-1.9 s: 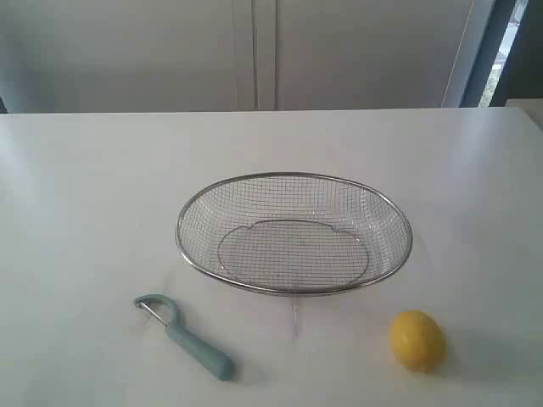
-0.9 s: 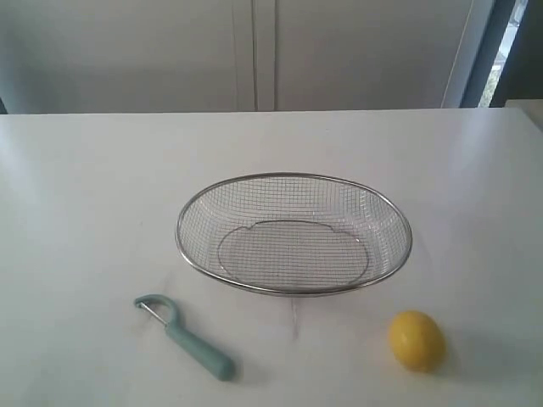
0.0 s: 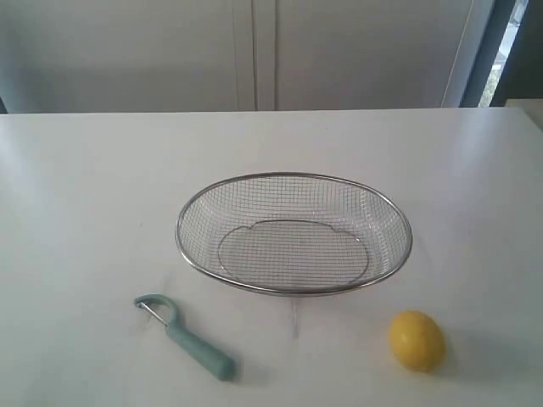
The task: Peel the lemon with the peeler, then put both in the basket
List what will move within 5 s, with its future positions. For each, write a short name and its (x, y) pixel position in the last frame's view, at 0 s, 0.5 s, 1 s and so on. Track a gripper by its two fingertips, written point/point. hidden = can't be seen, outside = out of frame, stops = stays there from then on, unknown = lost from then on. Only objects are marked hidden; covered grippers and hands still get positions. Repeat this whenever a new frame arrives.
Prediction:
robot's right gripper: outside outside outside outside outside outside outside outside (490, 164)/(490, 164) (398, 205)/(398, 205) (332, 257)/(332, 257)

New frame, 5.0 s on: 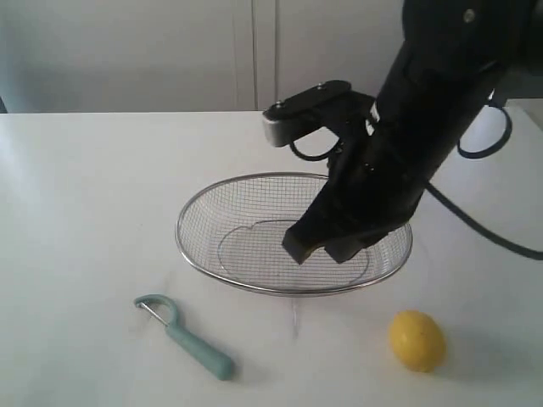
robot's right gripper: (332, 257)/(332, 257) (271, 277)/(271, 277) (235, 288)/(235, 288) (218, 309)/(218, 309) (177, 319)/(177, 318) (164, 334)/(191, 303) (153, 330)/(186, 292) (173, 355)/(203, 318) (167, 348)/(197, 312) (175, 358)/(204, 323) (173, 357)/(202, 321)

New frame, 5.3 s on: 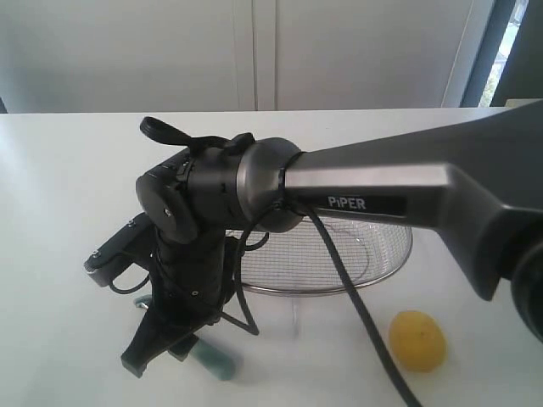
teal peeler: (187, 337) (187, 337) (187, 337) (187, 336) (178, 314) (163, 278) (191, 215) (255, 146) (348, 107) (429, 118) (452, 142)
robot's right gripper: (171, 355)/(200, 320) (170, 354)/(199, 319) (180, 371)/(208, 336) (188, 363)/(204, 343) (184, 357)/(200, 338) (164, 313)/(182, 293) (183, 248)/(202, 226) (263, 177)/(283, 159) (343, 119)/(365, 101) (455, 170)/(476, 151) (439, 187)/(456, 175)

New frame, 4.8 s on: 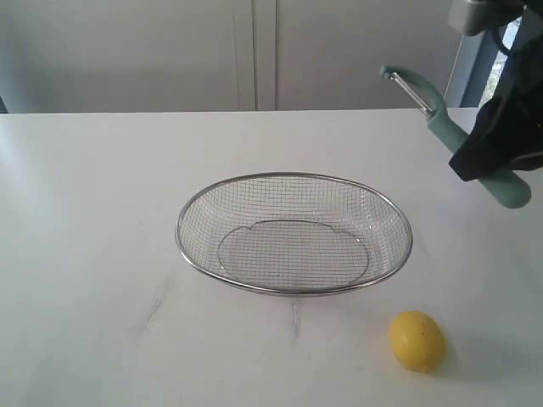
teal peeler: (456, 137) (446, 150) (436, 162) (430, 170) stops
robot's right gripper: (454, 173)/(473, 160) (430, 204)/(446, 193) stops

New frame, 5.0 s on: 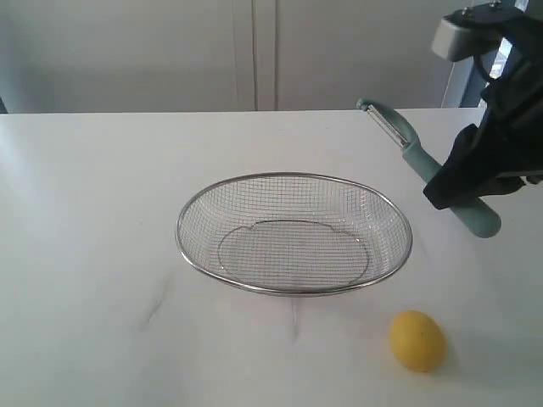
teal peeler: (430, 169) (429, 168) (429, 168) (429, 168) (429, 168) (430, 169) (431, 171) (431, 171) (467, 148) stops
robot's left gripper: outside (81, 273)/(83, 275) (217, 293)/(220, 297) (375, 304)/(378, 308) (411, 320)/(412, 325) (419, 317)/(393, 362) (440, 328)/(375, 368) (456, 316)/(389, 352) (465, 312)/(402, 348) (464, 318)/(403, 354) (463, 323)/(403, 358)
robot's right gripper: (430, 202)/(446, 191) (429, 202)/(446, 191) (429, 202)/(446, 191) (429, 202)/(446, 191) (429, 201)/(446, 190) (429, 201)/(445, 190) (430, 205)/(446, 194) (430, 205)/(446, 194) (458, 180)/(480, 173) (463, 180)/(485, 173) (463, 180)/(486, 173)

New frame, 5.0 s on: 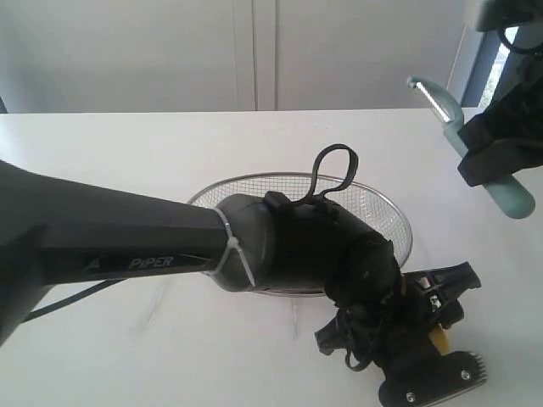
teal peeler: (471, 148) (471, 148) (473, 148) (475, 148) (477, 149) (464, 126) (416, 112) (343, 168) (277, 215) (250, 208) (246, 203)
yellow lemon: (421, 343) (422, 344) (406, 336) (386, 326) (321, 264) (227, 170) (204, 151) (199, 147) (195, 140) (187, 134) (187, 137)
robot's left gripper: (463, 323)/(403, 358) (461, 328)/(402, 362) (460, 328)/(408, 358) (458, 312)/(416, 359) (305, 251)/(295, 312) (219, 152)/(221, 194) (210, 149)/(211, 193) (207, 142)/(209, 186) (195, 135)/(205, 176) (176, 131)/(198, 168) (186, 132)/(207, 167)
robot's right gripper: (463, 180)/(486, 173) (463, 180)/(486, 173) (463, 180)/(486, 173) (463, 180)/(486, 173) (472, 175)/(495, 168) (455, 163)/(478, 157) (427, 109)/(451, 107) (351, 187)/(369, 189) (265, 248)/(282, 247) (234, 232)/(251, 235) (224, 234)/(241, 237)

